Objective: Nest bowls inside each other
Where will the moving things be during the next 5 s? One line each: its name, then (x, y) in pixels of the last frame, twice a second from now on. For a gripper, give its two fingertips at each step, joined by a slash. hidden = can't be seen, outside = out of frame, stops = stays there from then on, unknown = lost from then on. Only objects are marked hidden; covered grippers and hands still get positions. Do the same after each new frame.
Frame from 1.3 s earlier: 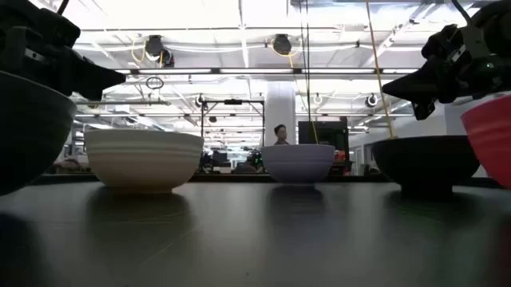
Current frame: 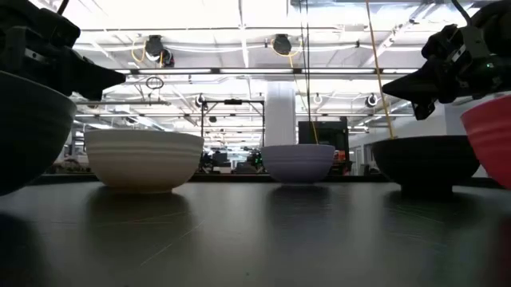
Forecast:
left gripper: (125, 77)/(125, 80) (125, 77)/(125, 80) (125, 77)/(125, 80) (125, 74)/(125, 77) (125, 63)/(125, 66) (125, 51)/(125, 55) (125, 49)/(125, 53) (115, 52)/(115, 55) (117, 56)/(117, 59) stops
right gripper: (382, 87)/(382, 90) (382, 87)/(382, 90) (382, 87)/(382, 90) (382, 86)/(382, 90) (382, 84)/(382, 87) (382, 82)/(382, 85) (380, 70)/(380, 73) (379, 73)/(379, 76) (378, 82)/(378, 85) (378, 86)/(379, 89) (384, 94)/(388, 106)

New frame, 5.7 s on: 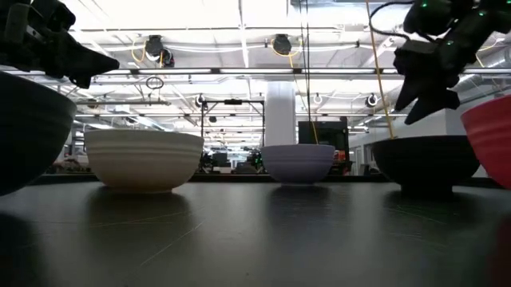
black bowl: (426, 162) (426, 162) (426, 162) (426, 162) (425, 161) (401, 153) (378, 121) (367, 97) (365, 96) (355, 74) (336, 70)
right gripper: (395, 110)/(406, 123) (413, 130)/(423, 140) (427, 143)/(436, 153) (427, 151)/(436, 159) (431, 155)/(435, 159) (413, 148)/(415, 151) (389, 121)/(391, 125) (376, 102)/(378, 105) (374, 103)/(376, 106) (365, 89)/(366, 92) (347, 86)/(348, 89)

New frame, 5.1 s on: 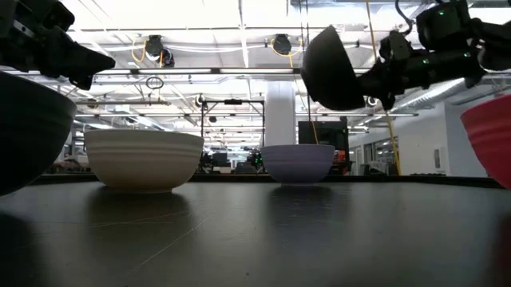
black bowl: (332, 70) (311, 73) (309, 84) (306, 99) (304, 113) (301, 127) (301, 131) (299, 143) (304, 143) (311, 151) (312, 151)
lavender bowl: (298, 163) (298, 163) (298, 163) (298, 163) (298, 163) (298, 163) (298, 163) (299, 163) (304, 163) (312, 163) (312, 163)
right gripper: (343, 86)/(344, 89) (323, 84)/(324, 88) (317, 90)/(319, 93) (317, 101)/(319, 104) (317, 112)/(319, 115) (317, 124)/(319, 126) (318, 128)/(320, 130) (317, 139)/(319, 141) (320, 138)/(323, 141) (313, 139)/(320, 143) (314, 141)/(320, 145)

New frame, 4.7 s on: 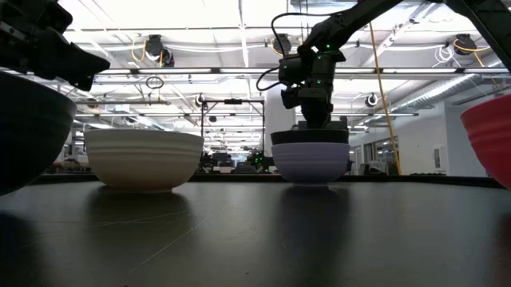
right gripper: (312, 139)/(319, 143) (315, 142)/(321, 146) (310, 138)/(316, 142) (306, 133)/(311, 138) (299, 125)/(303, 130) (288, 112)/(291, 116) (282, 92)/(284, 95) (295, 43)/(297, 46) (335, 34)/(336, 38) (357, 30)/(358, 33) (374, 27)/(375, 30)

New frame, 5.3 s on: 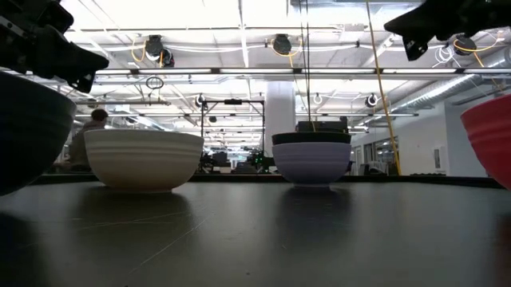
left gripper: (109, 61)/(109, 65) (109, 61)/(109, 64) (109, 57)/(109, 61) (125, 41)/(125, 45) (138, 47)/(138, 51) (150, 61)/(144, 69) (156, 92)/(147, 100) (143, 117)/(135, 123) (140, 129)/(133, 136) (135, 140)/(126, 147) (130, 147)/(123, 152)
right gripper: (384, 26)/(385, 29) (385, 47)/(386, 50) (384, 66)/(385, 69) (385, 71)/(386, 74) (386, 77)/(387, 80) (385, 85)/(385, 88) (385, 88)/(385, 91) (385, 89)/(386, 92) (387, 94)/(388, 97) stops

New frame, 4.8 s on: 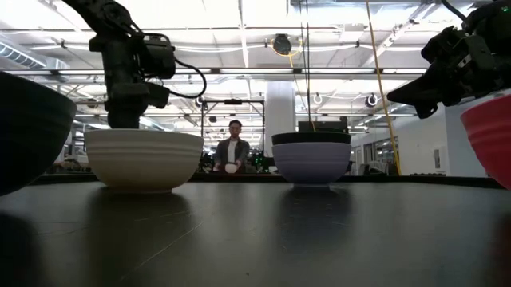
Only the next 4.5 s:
white bowl: hidden hidden hidden hidden hidden hidden hidden hidden (150, 136) (154, 94)
left gripper: (132, 146)/(122, 153) (129, 147)/(125, 150) (143, 139)/(141, 141) (139, 139)/(134, 143) (137, 143)/(129, 150) (135, 147)/(127, 153) (134, 149)/(131, 152) (143, 147)/(141, 149) (156, 116)/(153, 119) (155, 73)/(152, 76)

